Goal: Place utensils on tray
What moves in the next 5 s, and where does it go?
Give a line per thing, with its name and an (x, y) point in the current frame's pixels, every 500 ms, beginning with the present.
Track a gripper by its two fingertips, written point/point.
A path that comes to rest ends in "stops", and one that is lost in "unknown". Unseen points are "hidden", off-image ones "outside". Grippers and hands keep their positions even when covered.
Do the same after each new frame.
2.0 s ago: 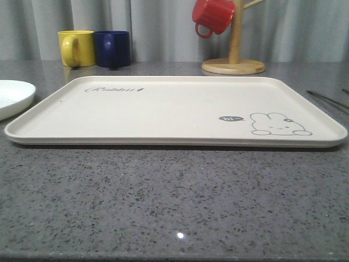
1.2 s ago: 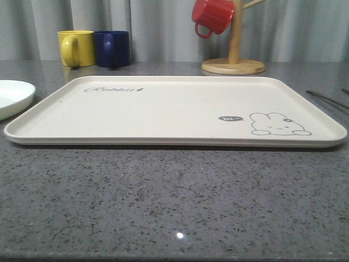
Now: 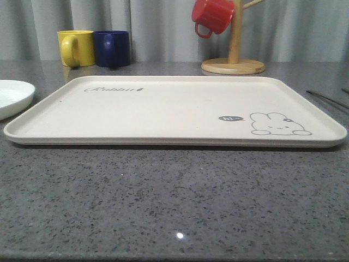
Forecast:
white plate: (14, 98) (14, 98) (14, 98) (14, 98) (15, 98) (15, 78) (39, 52) (98, 63) (123, 98) (125, 105) (125, 105)
left gripper: outside outside outside outside outside outside outside (52, 51)/(46, 55) (80, 86)/(74, 88) (83, 69)/(63, 75) (71, 11)/(49, 17)

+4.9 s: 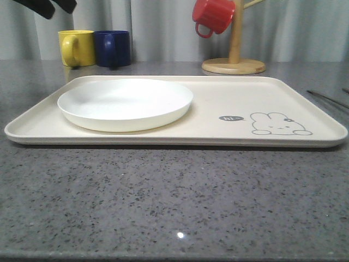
metal fork: (334, 102) (334, 102) (334, 102) (334, 102) (334, 102) (334, 102) (334, 102) (334, 102) (333, 101) (332, 101) (331, 88)
right gripper: outside outside outside outside outside outside outside (346, 79)/(348, 79) (341, 98)/(348, 98) (343, 107)/(348, 106) (344, 100)/(348, 100)

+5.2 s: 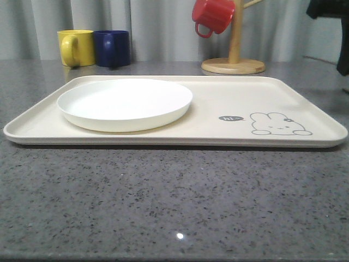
metal fork: (331, 63) (271, 66) (225, 105) (223, 107) (221, 109) stops
pair of metal chopsticks: (346, 91) (346, 91) (346, 91) (346, 91) (346, 91) (346, 91) (346, 91) (346, 91) (345, 91) (332, 52) (269, 93)
right gripper: (342, 74)/(348, 73) (259, 67)/(268, 67) (217, 103)/(225, 102) outside outside outside outside (348, 109)/(348, 109) (348, 109)/(348, 109) (333, 58)/(341, 58) (261, 88)/(270, 89)

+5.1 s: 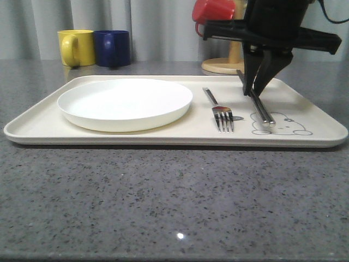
pair of metal chopsticks: (257, 101) (248, 107) (243, 111) stops
metal spoon: hidden hidden hidden hidden hidden hidden hidden hidden (311, 81) (285, 112) (282, 116)
right gripper: (246, 94)/(256, 96) (237, 98)/(257, 100) (232, 100)/(257, 102) outside outside outside outside outside (294, 76)/(304, 76) (266, 104)/(276, 104) (268, 89)/(288, 88)

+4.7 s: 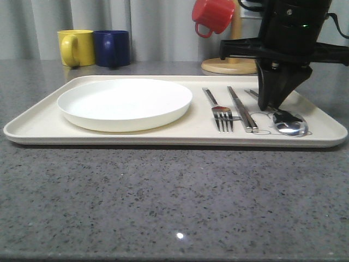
right gripper: (263, 109)/(273, 109) (272, 75)/(298, 74) outside outside outside outside outside outside outside outside outside

